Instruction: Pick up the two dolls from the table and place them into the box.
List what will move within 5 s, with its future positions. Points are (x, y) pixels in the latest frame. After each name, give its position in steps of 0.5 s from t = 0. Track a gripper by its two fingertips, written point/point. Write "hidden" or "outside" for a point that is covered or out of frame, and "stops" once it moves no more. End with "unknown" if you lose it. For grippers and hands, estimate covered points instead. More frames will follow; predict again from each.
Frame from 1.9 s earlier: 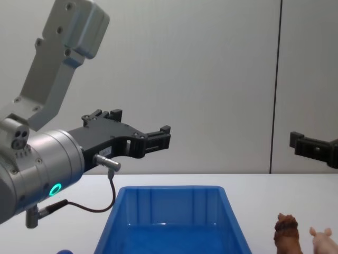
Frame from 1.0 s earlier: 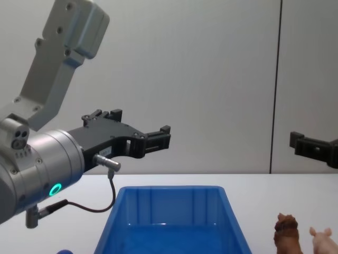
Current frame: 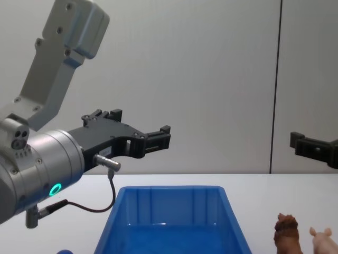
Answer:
pink toy pig: (327, 247) (327, 247) (327, 247) (327, 247) (327, 247) (327, 244) (328, 240) (328, 235) (318, 199) (272, 181) (213, 222)
robot's right gripper: (292, 141)/outside (305, 169)/outside (312, 215)/outside (311, 240)/outside (318, 253)/outside outside outside outside (316, 214)/(336, 209) (269, 190)/(287, 185) (207, 200)/(224, 195)

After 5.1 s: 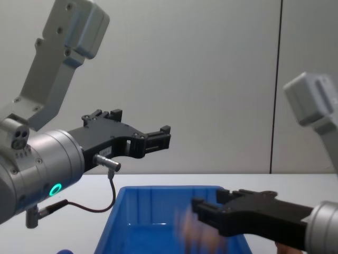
brown toy lion: (288, 240) (288, 240) (288, 240) (288, 240) (288, 240) (288, 240) (287, 240) (283, 234) (274, 209) (245, 180) (200, 198)
robot's right gripper: (197, 204)/(216, 197) (178, 210)/(216, 196) (205, 205)/(250, 189) (244, 215)/(293, 201) (265, 235)/(317, 223) (270, 253)/(323, 243) outside outside (276, 226)/(291, 223) (242, 190)/(256, 188) (209, 186)/(229, 184)

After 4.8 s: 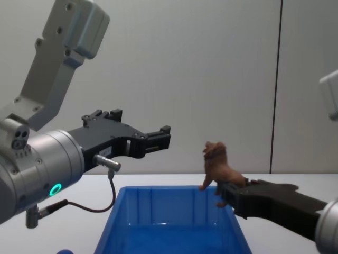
brown toy lion: (222, 173) (168, 237) stops
robot's left gripper: (119, 116)/(164, 133) (119, 116)/(164, 133) (119, 116)/(164, 133) (119, 116)/(164, 133) (116, 118)/(161, 135) (83, 137)/(130, 152) (50, 166)/(98, 180) (35, 198)/(82, 212) (28, 230)/(74, 244) (30, 247)/outside (45, 251)/outside
robot's right gripper: (222, 185)/(235, 183) (199, 188)/(231, 185) (214, 184)/(259, 179) (256, 178)/(304, 175) (273, 175)/(324, 173) (279, 174)/(331, 172) stops

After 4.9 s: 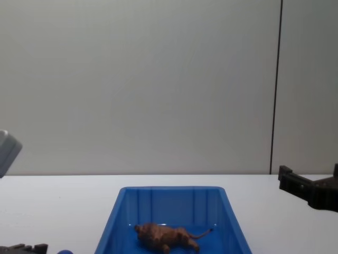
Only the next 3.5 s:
rounded blue toy: (64, 253) (68, 236) (72, 218) (76, 201) (106, 169) (140, 180) (153, 244) (144, 247)
robot's left gripper: (41, 250)/outside outside (60, 253)/outside (73, 190)/(80, 194) (104, 158)/(108, 161) (138, 151)/(148, 155) (147, 147)/(176, 158) (147, 145)/(186, 161)

